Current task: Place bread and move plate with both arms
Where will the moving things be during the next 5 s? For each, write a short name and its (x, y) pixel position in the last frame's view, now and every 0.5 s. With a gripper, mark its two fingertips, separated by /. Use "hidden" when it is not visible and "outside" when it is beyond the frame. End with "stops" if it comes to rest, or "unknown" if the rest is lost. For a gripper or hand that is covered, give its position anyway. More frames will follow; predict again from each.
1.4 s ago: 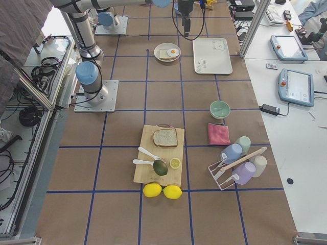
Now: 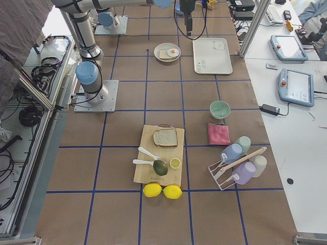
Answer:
robot's right gripper: (187, 26)/(189, 36) (186, 29)/(188, 39) (187, 31)/(188, 42) (187, 28)/(187, 38) (186, 27)/(186, 37) (184, 58)/(183, 69) (174, 100)/(172, 110) (167, 120)/(165, 131) (163, 126)/(164, 134) (162, 129)/(162, 134) (162, 130)/(162, 134)

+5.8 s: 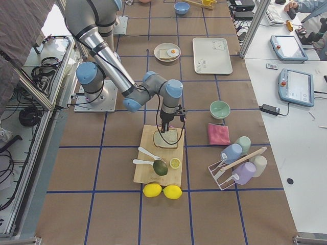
brown-crusted bread slice: (166, 139) (173, 112) (180, 85) (179, 69) (174, 59) (169, 50) stops
robot's left gripper: outside outside outside outside outside outside outside outside outside outside (172, 7)/(173, 13)
robot's right gripper: (163, 132)/(163, 132) (171, 117)/(171, 118) (180, 81)/(180, 82) (172, 55)/(172, 55) (169, 45)/(169, 46) (167, 44)/(167, 45) (166, 46)/(166, 46) (166, 43)/(165, 46) (175, 33)/(174, 42) (184, 39)/(184, 49) (186, 29)/(188, 39)

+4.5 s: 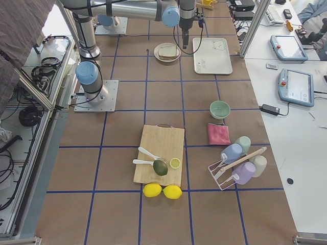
brown-crusted bread slice: (168, 52) (168, 52) (168, 52) (168, 52) (168, 52) (168, 52) (170, 51) (174, 50) (179, 49) (191, 46) (204, 44)
round cream plate: (167, 53) (167, 53) (167, 53) (167, 53) (167, 53) (167, 53) (170, 51) (173, 49) (178, 48) (189, 46) (201, 44)
pale bread slice: (167, 54) (167, 54) (167, 54) (167, 54) (167, 54) (167, 54) (170, 53) (173, 52) (178, 51) (190, 48) (203, 46)
robot's left gripper: outside (172, 6)/(173, 13) (172, 20)/(172, 27) (172, 33)/(172, 39) (167, 40)/(167, 45) (167, 42)/(166, 47) (166, 46)/(166, 46) (170, 43)/(170, 44) (176, 39)/(176, 39) (188, 32)/(188, 32) (198, 36)/(198, 36)
robot's right gripper: (184, 39)/(184, 49) (186, 29)/(188, 39) (186, 29)/(189, 38) stops

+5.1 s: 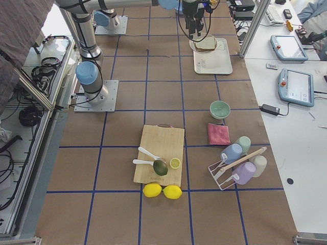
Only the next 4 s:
brown-crusted bread slice: (205, 43) (211, 50) (211, 53) stops
round cream plate: (203, 43) (210, 50) (210, 53) stops
pale bread slice: (204, 46) (210, 53) (210, 55) stops
robot's left gripper: (199, 37)/(200, 37) (205, 44)/(205, 45) (205, 47)/(205, 48) (205, 40)/(209, 41) (201, 23)/(204, 28) (189, 9)/(192, 14) outside/(176, 6) outside/(169, 1) outside

